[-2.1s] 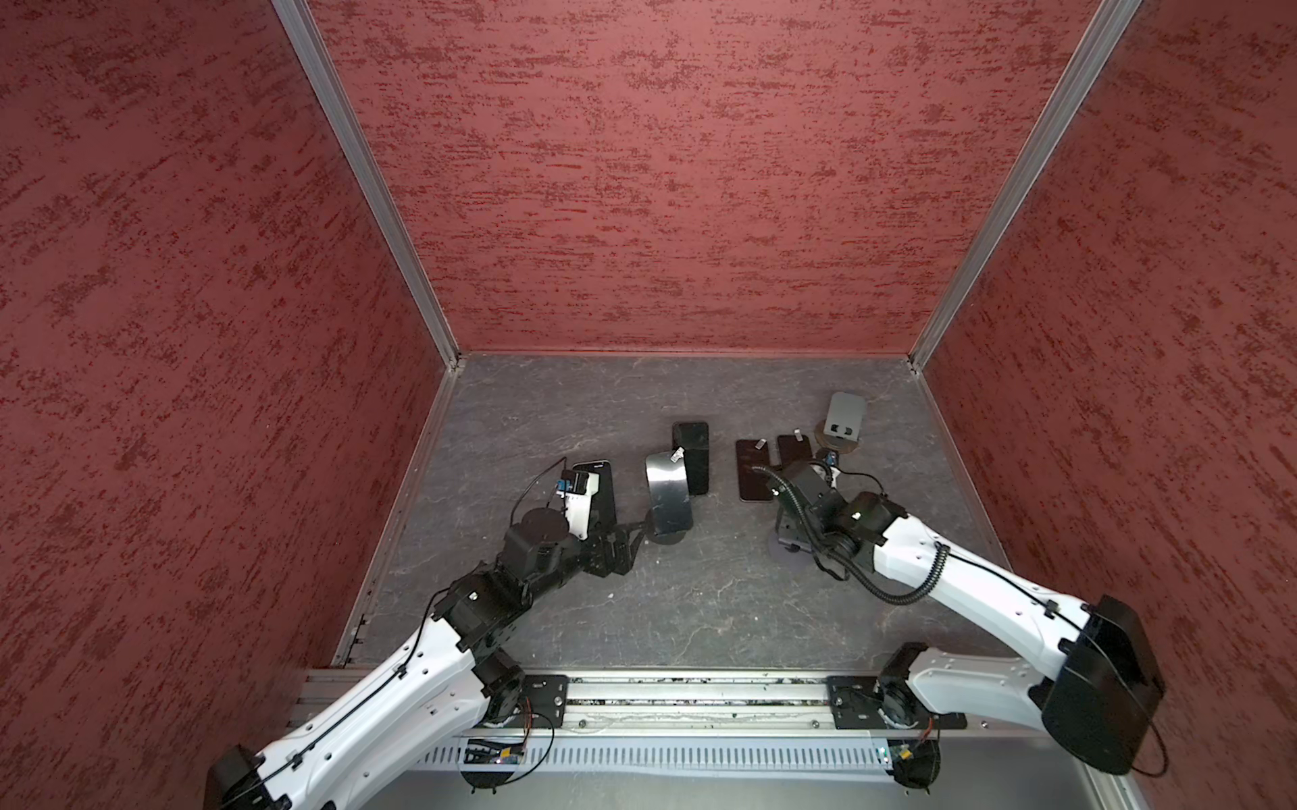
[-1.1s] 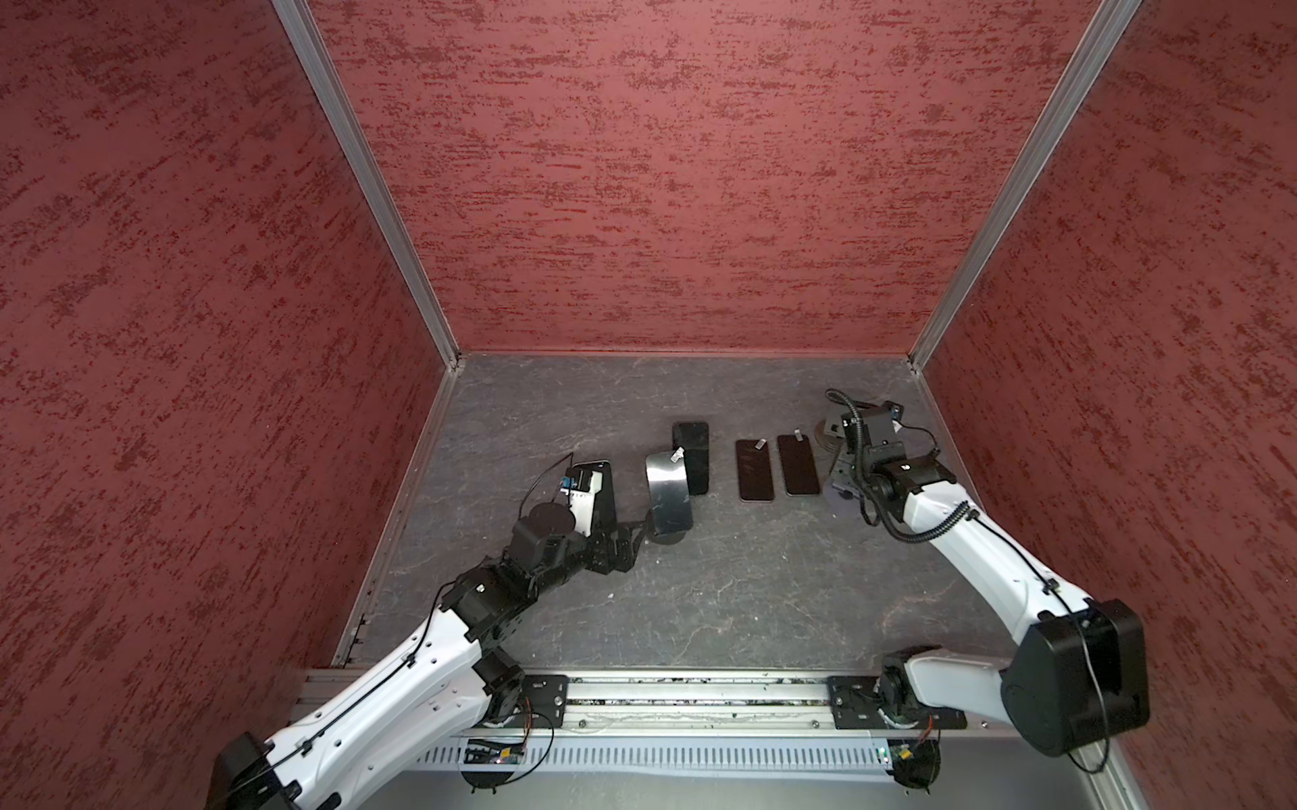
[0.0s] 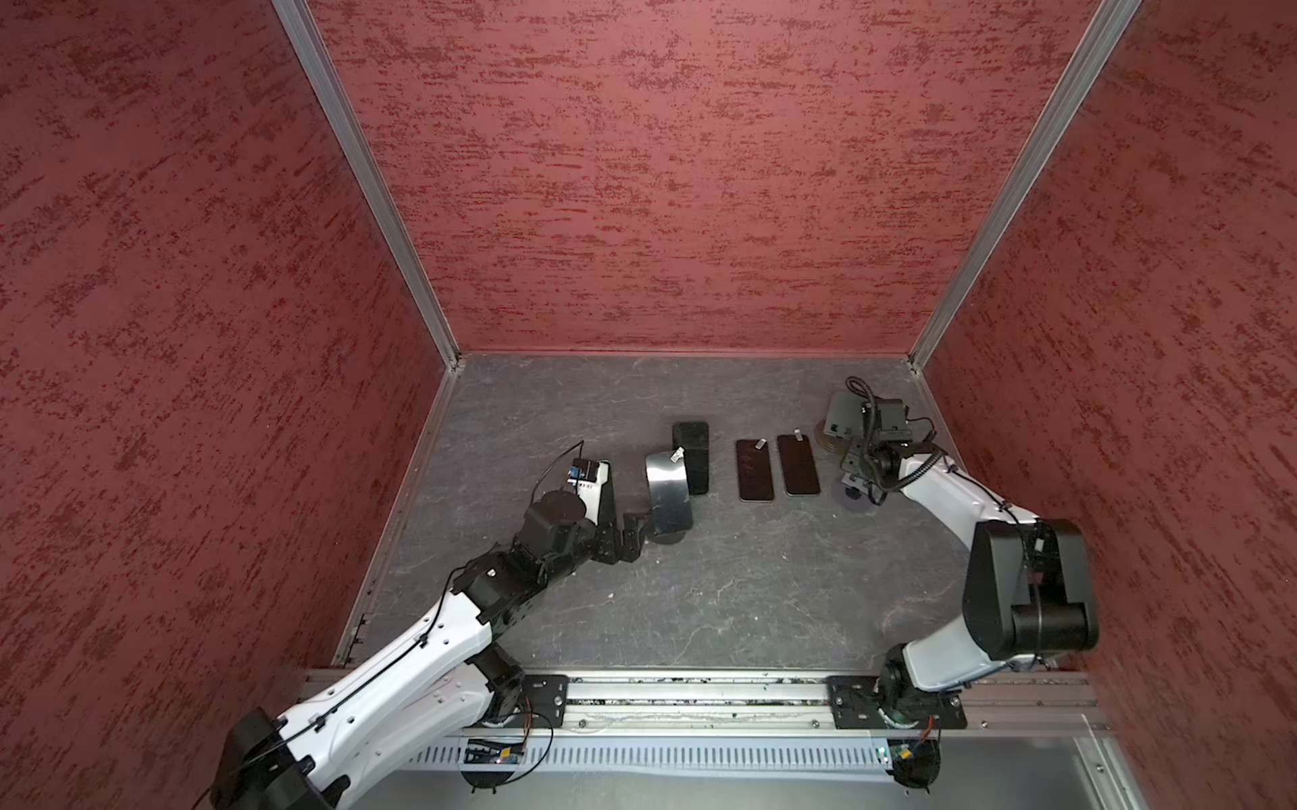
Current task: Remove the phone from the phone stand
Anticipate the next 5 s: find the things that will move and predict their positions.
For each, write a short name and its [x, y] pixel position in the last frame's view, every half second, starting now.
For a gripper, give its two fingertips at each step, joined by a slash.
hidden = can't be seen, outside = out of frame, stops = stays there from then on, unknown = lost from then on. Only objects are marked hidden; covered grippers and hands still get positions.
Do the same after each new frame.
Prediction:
robot's left gripper: [604, 508]/[650, 518] [603, 507]/[649, 516] [602, 509]/[648, 517] [601, 505]/[648, 511] [609, 498]/[659, 505] [627, 487]/[680, 492] [638, 487]/[691, 489] stops
robot's right gripper: [854, 457]/[882, 468] [850, 452]/[886, 466] [855, 430]/[904, 450] [847, 421]/[897, 439] [806, 435]/[856, 445] [803, 444]/[852, 454] [801, 459]/[850, 467] [802, 462]/[851, 468] [800, 466]/[848, 471] stops

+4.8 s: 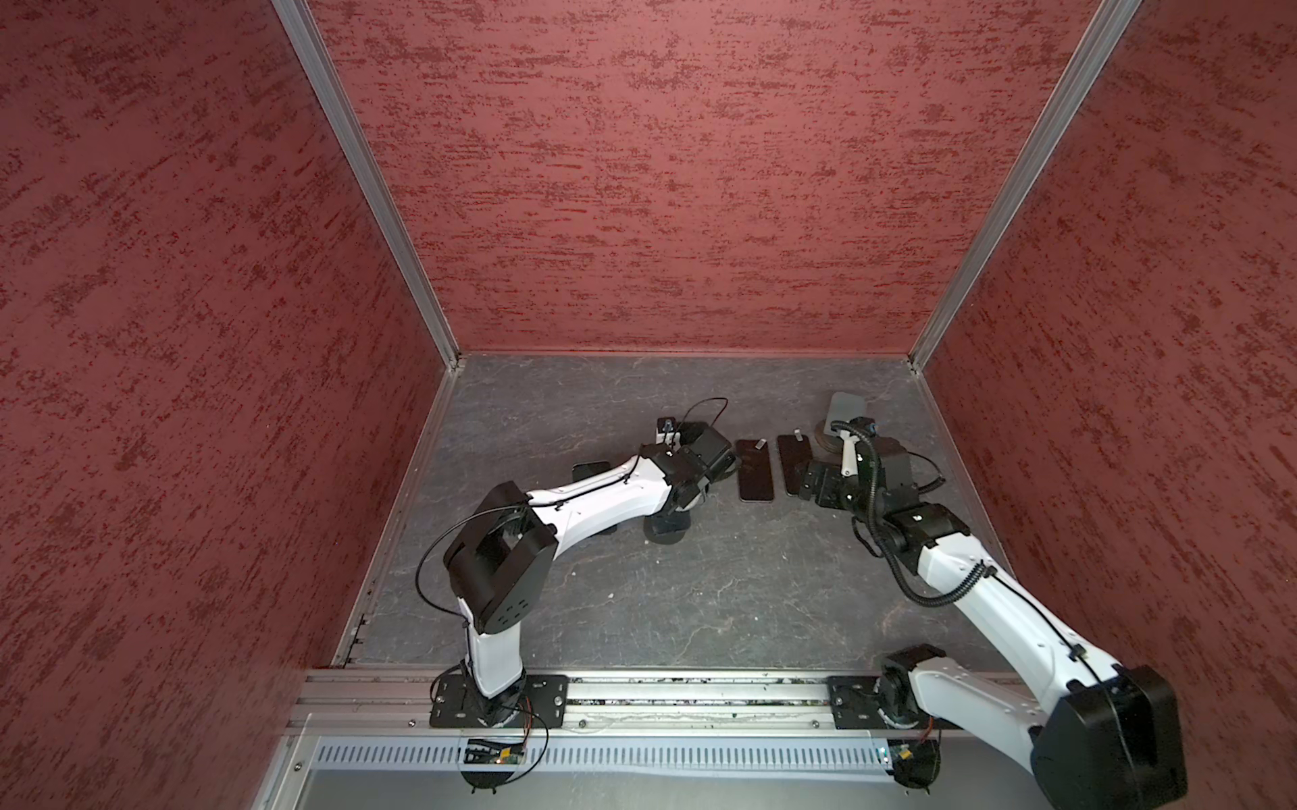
glossy black phone: [669, 492] [667, 490] [679, 493] [711, 507] [739, 535] [746, 553] stops
robot's left gripper: [647, 484]/[684, 482] [646, 482]/[683, 481] [651, 482]/[690, 484] [692, 487]/[732, 493] [728, 517]/[767, 527] [732, 538]/[770, 546] [730, 544]/[768, 549] stops
robot's right gripper: [795, 469]/[842, 473] [793, 472]/[840, 476] [791, 475]/[837, 481] [797, 440]/[845, 449] [805, 432]/[853, 443] [813, 433]/[862, 445] stops

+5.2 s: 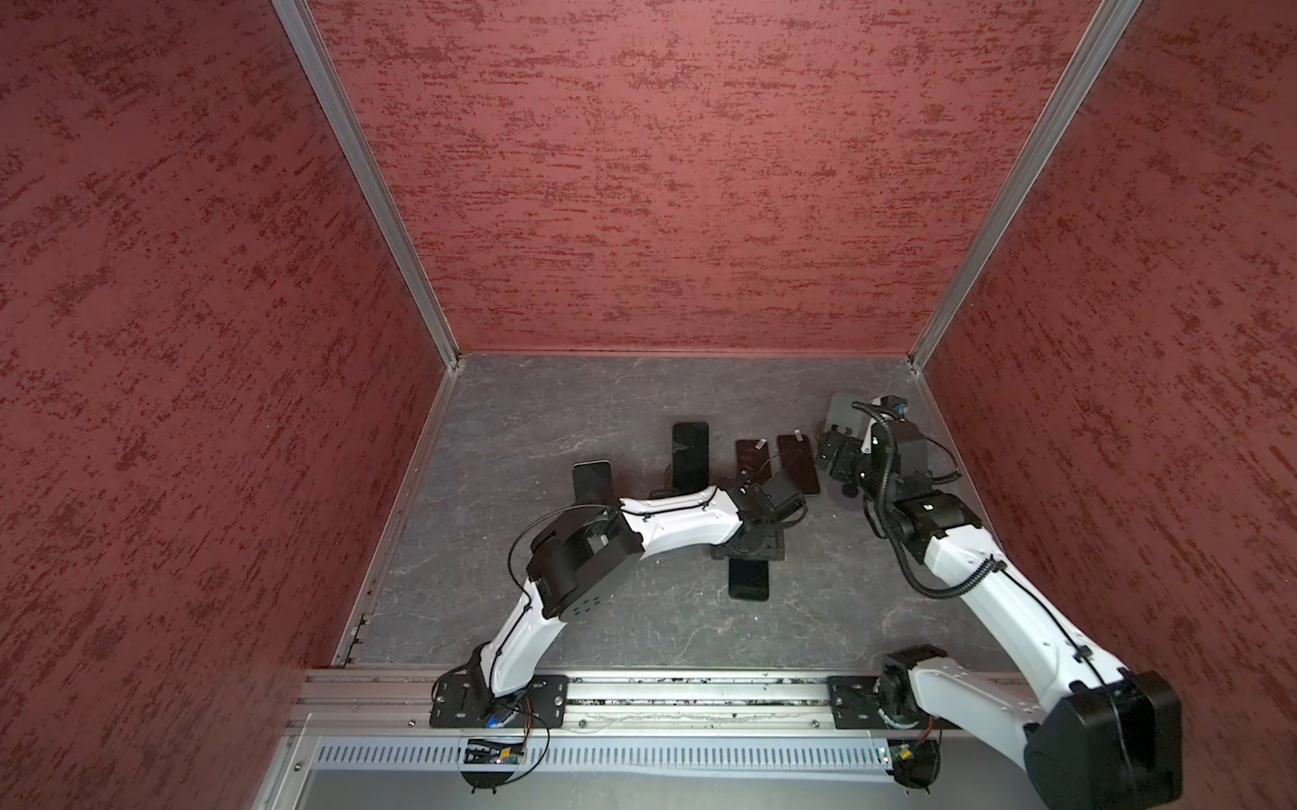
dark gray phone stand: [667, 516] [667, 516] [667, 516] [667, 516] [667, 516] [667, 516] [667, 516] [664, 514] [660, 504] [649, 479] [618, 446]
robot's left gripper: [729, 547]/[771, 548] [712, 534]/[754, 539] [688, 508]/[732, 511] [646, 503]/[692, 498] [638, 502]/[683, 494] [643, 504]/[685, 495] [647, 505]/[680, 498] [648, 504]/[676, 499] [643, 495]/[672, 490] [635, 467]/[664, 464] [607, 422]/[637, 418]

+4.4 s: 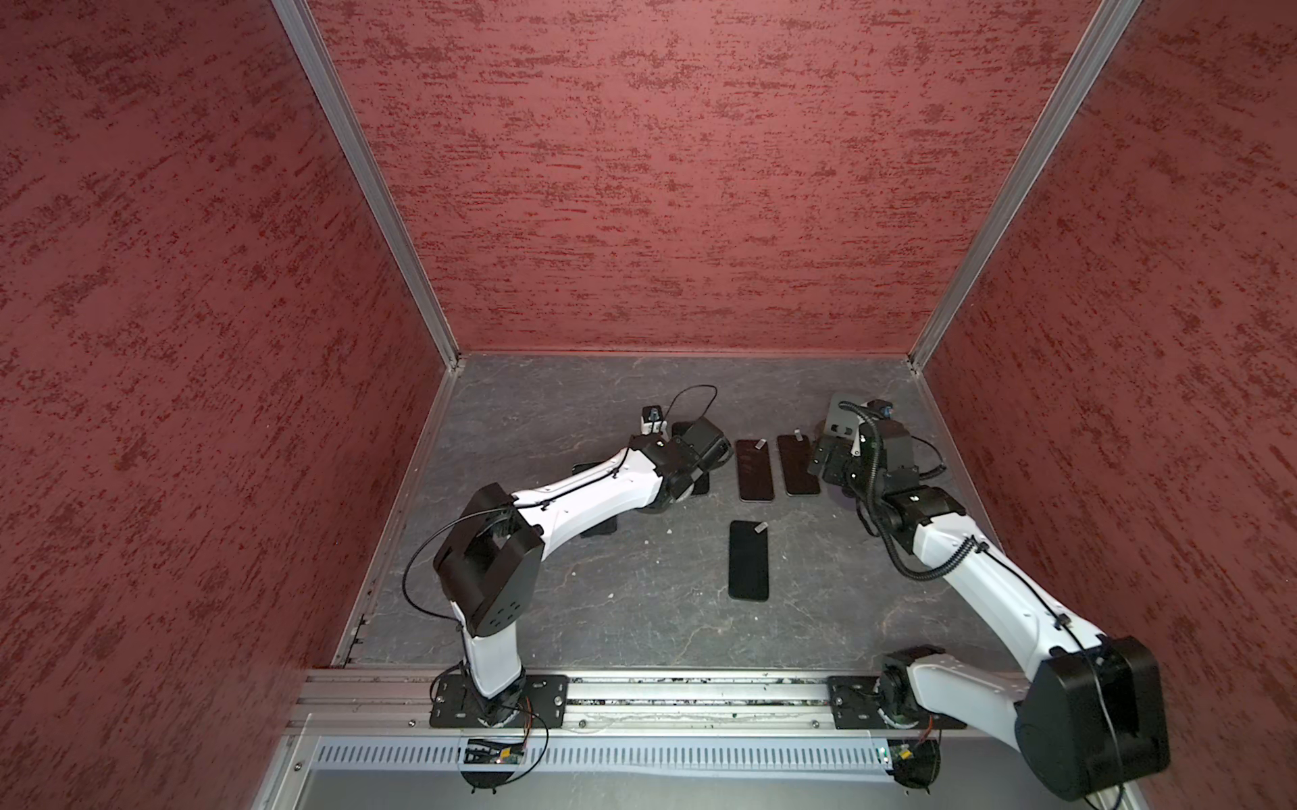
dark gray phone stand: [655, 486] [624, 453] [594, 419] [555, 437] [549, 454] stops
robot's left gripper: [637, 473]/[666, 470] [616, 434]/[646, 430] [567, 401]/[598, 394] [532, 430]/[560, 420] [527, 447]/[554, 435] [529, 458]/[557, 445] [528, 463]/[559, 449] [516, 452]/[555, 431] [514, 456]/[561, 430] [546, 462]/[594, 448] [569, 469]/[616, 462]
robot's right gripper: [814, 444]/[862, 456] [813, 446]/[861, 457] [809, 450]/[857, 461] [806, 451]/[854, 462] [809, 445]/[856, 456] [798, 442]/[845, 451] [790, 438]/[837, 447] [758, 438]/[804, 441] [721, 441]/[767, 439] [693, 450]/[738, 444] [676, 457]/[720, 450]

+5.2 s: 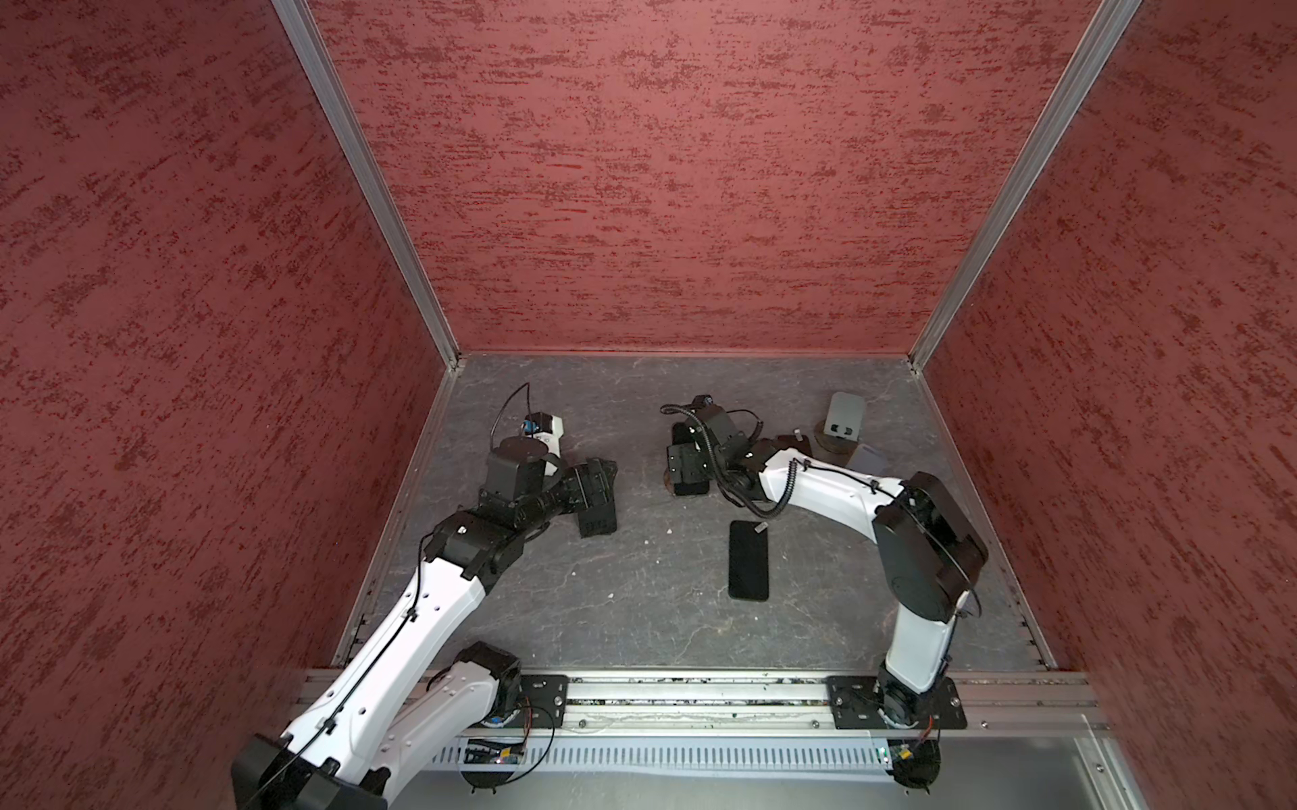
black phone: [691, 458] [691, 458] [691, 458] [691, 458] [691, 456] [691, 447] [694, 441] [714, 456] [752, 497] [782, 529] [797, 548]
robot's left gripper: [568, 474]/[615, 467] [568, 478]/[615, 472] [568, 484]/[615, 479] [569, 485]/[615, 479] [569, 486]/[615, 480] [569, 486]/[616, 481] [570, 487]/[616, 481] [583, 493]/[630, 492] [603, 494]/[649, 498] [622, 491]/[669, 498] [629, 489]/[676, 496]
robot's right gripper: [669, 459]/[713, 451] [666, 458]/[709, 452] [671, 456]/[704, 452] [671, 457]/[704, 452] [671, 457]/[703, 452] [671, 449]/[704, 444] [675, 436]/[709, 431] [691, 450]/[726, 443] [732, 491]/[768, 485] [763, 525]/[800, 523] [778, 540]/[815, 541]

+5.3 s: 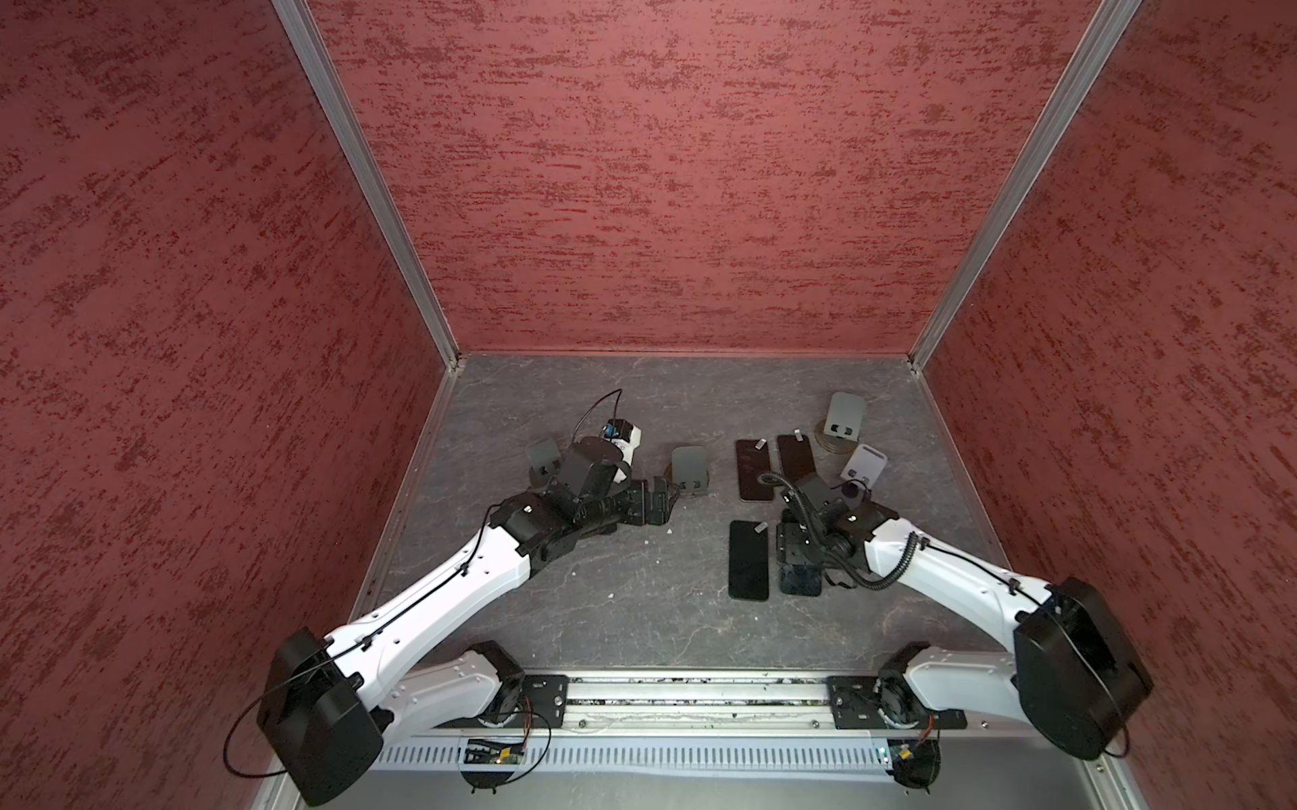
robot's left gripper: [632, 484]/[679, 492] [633, 483]/[680, 491] [633, 483]/[680, 491] [632, 481]/[679, 491] [631, 484]/[677, 494] [622, 483]/[669, 492] [617, 480]/[665, 488] [615, 481]/[663, 490] [612, 482]/[660, 490] [605, 481]/[654, 488] [595, 490]/[645, 495]
robot's right gripper: [779, 548]/[816, 549] [776, 549]/[812, 552] [775, 550]/[810, 553] [775, 547]/[811, 549] [775, 546]/[811, 548] [774, 545]/[810, 547] [774, 544]/[809, 547] [771, 544]/[810, 546] [768, 540]/[810, 543] [775, 543]/[824, 544] [768, 503]/[818, 506]

